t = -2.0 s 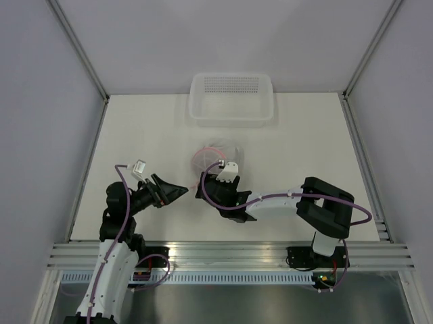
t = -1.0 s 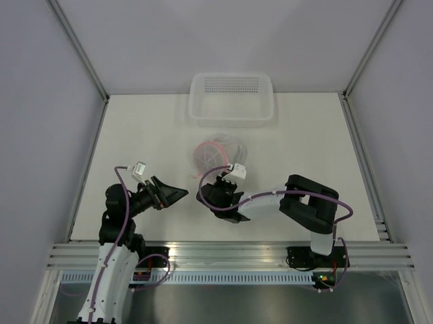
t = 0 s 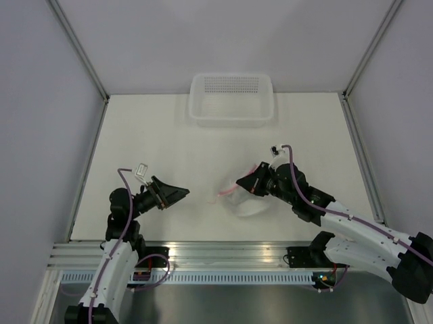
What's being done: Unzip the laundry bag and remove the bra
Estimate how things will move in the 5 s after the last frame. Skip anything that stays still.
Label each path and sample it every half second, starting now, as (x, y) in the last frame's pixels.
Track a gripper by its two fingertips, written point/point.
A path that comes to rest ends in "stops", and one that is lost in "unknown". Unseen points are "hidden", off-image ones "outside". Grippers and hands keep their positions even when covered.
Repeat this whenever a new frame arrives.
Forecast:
white mesh laundry bag with pink zipper: (245, 192) (244, 194) (242, 200) (239, 205) (234, 203) (223, 197) (221, 195) (221, 195) (223, 198) (227, 203) (226, 204)
robot's left gripper: (185, 194)/(188, 190) (205, 202)/(209, 193) (212, 206)/(215, 190) (226, 196)/(226, 192) (224, 187)/(224, 187) (216, 184)/(216, 184) (219, 184)/(219, 184) (220, 185)/(220, 185) (220, 189)/(223, 186) (218, 196)/(226, 182) (227, 189)/(229, 183)
robot's right gripper: (238, 181)/(238, 181) (241, 185)/(241, 185) (242, 191)/(242, 191) (241, 196)/(241, 196) (248, 189)/(254, 188) (248, 187)/(266, 184) (228, 208)/(240, 202) (216, 212)/(234, 203) (232, 203)/(232, 203) (248, 202)/(248, 202) (240, 214)/(240, 214)

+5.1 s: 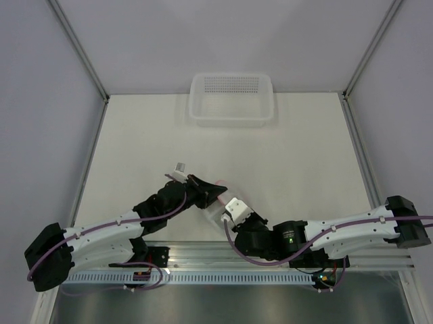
white mesh laundry bag with pink zipper: (226, 205) (225, 200) (225, 193) (225, 193) (225, 191) (230, 182) (245, 173) (246, 173) (242, 176) (236, 180) (227, 180)
robot's left gripper: (226, 188)/(226, 188) (218, 184)/(218, 184) (214, 180)/(214, 180) (215, 182)/(215, 182) (215, 180)/(215, 180) (227, 173)/(227, 173) (238, 162)/(238, 162) (239, 161)/(239, 161) (236, 165)/(236, 165) (226, 167)/(226, 167) (215, 168)/(215, 168)
robot's right gripper: (241, 212)/(241, 212) (234, 210)/(257, 195) (221, 214)/(237, 206) (218, 214)/(226, 211) (218, 206)/(227, 205) (231, 202)/(241, 200) (241, 196)/(251, 196) (239, 186)/(248, 185) (246, 182)/(246, 182) (244, 187)/(244, 187) (246, 191)/(246, 191)

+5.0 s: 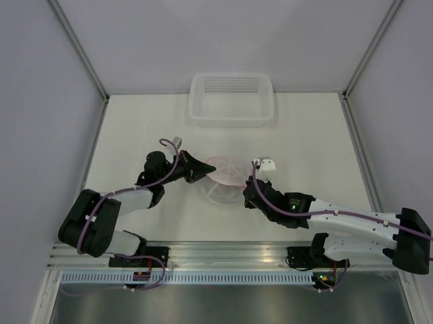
white mesh laundry bag with pink zipper: (227, 180) (230, 180) (230, 185) (232, 185) (232, 185) (231, 187) (224, 186) (233, 180) (246, 179) (249, 182) (253, 183)
robot's left gripper: (214, 168)/(214, 168) (217, 161)/(219, 155) (218, 181)/(221, 172) (215, 206)/(223, 194) (223, 194)/(232, 182) (230, 188)/(230, 188) (221, 186)/(221, 186) (232, 173)/(232, 173) (221, 179)/(231, 172) (221, 190)/(234, 184) (241, 193)/(242, 192)
robot's right gripper: (246, 191)/(246, 191) (252, 193)/(252, 193) (243, 199)/(243, 199) (230, 204)/(230, 204) (228, 208)/(228, 208) (230, 208)/(230, 208) (246, 204)/(246, 204) (252, 201)/(252, 201) (248, 200)/(248, 200) (238, 208)/(238, 208) (238, 209)/(238, 209)

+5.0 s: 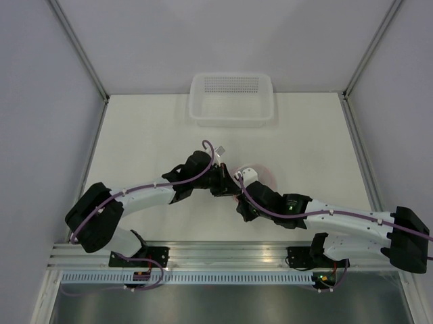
white mesh laundry bag with pink zipper: (254, 184) (244, 180) (248, 177) (254, 175) (248, 178) (243, 178) (241, 180) (242, 175) (243, 177) (242, 177) (239, 178)
robot's left gripper: (242, 193)/(242, 193) (233, 184)/(233, 184) (234, 182)/(234, 182) (218, 178)/(230, 174) (226, 189)/(238, 185) (237, 191)/(237, 191) (233, 187)/(234, 187) (233, 162)/(243, 160) (218, 180)/(233, 177) (232, 193)/(244, 190) (238, 190)/(239, 190)
robot's right gripper: (238, 209)/(238, 209) (247, 209)/(247, 209) (258, 205)/(258, 205) (247, 202)/(247, 202) (234, 205)/(234, 205) (233, 205)/(233, 205) (252, 205)/(252, 205) (253, 197)/(253, 197) (238, 201)/(238, 201) (233, 203)/(233, 203) (240, 205)/(240, 205)

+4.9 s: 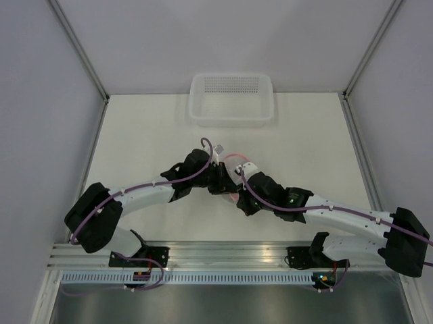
white mesh laundry bag with pink zipper: (239, 178) (238, 179) (240, 178) (247, 177) (250, 177) (252, 179) (247, 180) (243, 181) (245, 182) stops
robot's left gripper: (238, 190)/(239, 190) (235, 188)/(236, 187) (237, 164)/(239, 164) (226, 171)/(238, 168) (232, 185)/(243, 182) (242, 183)/(242, 183) (236, 184)/(236, 184) (235, 196)/(237, 196) (221, 193)/(224, 192) (207, 196)/(211, 195) (204, 196)/(207, 195)
robot's right gripper: (238, 205)/(238, 205) (253, 204)/(253, 204) (254, 193)/(254, 193) (247, 194)/(247, 194) (245, 200)/(245, 200) (250, 203)/(250, 203) (257, 203)/(257, 203) (264, 201)/(279, 198) (251, 188)/(275, 184) (220, 190)/(240, 180) (226, 190)/(242, 182)

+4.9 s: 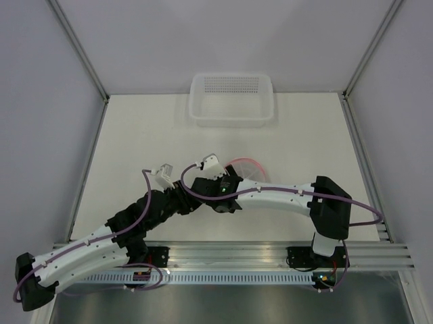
white mesh laundry bag with pink zipper: (246, 182) (250, 181) (250, 180) (250, 181) (257, 188) (257, 189) (257, 189) (258, 190) (259, 190) stops
red bra: hidden hidden hidden (249, 176) (247, 178) (246, 178) (244, 178) (242, 179) stops
robot's left gripper: (205, 196)/(208, 195) (202, 199)/(206, 198) (204, 200)/(207, 199) (208, 200)/(211, 199) (217, 185)/(231, 186) (232, 175)/(239, 177) (222, 177)/(231, 179) (228, 182)/(228, 182) (225, 186)/(225, 186) stops
robot's right gripper: (223, 191)/(239, 182) (238, 184)/(243, 182) (253, 182)/(262, 180) (268, 183)/(286, 185) (280, 177)/(305, 185) (260, 180)/(284, 179) (256, 181)/(279, 178) (248, 177)/(267, 173) (237, 180)/(252, 174) (239, 182)/(240, 182) (239, 177)/(239, 177)

